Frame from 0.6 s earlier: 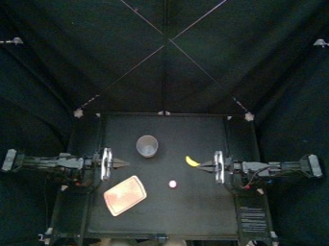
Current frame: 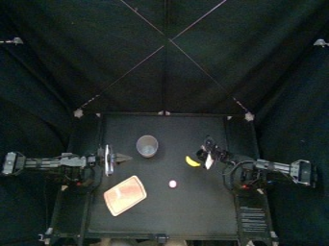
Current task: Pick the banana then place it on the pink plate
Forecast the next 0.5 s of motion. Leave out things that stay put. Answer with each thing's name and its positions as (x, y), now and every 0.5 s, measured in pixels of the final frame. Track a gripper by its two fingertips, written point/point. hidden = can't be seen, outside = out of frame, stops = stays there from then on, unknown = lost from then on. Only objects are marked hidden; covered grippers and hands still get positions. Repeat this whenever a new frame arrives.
right gripper: (198, 158)/(196, 154) (199, 165)/(196, 159)

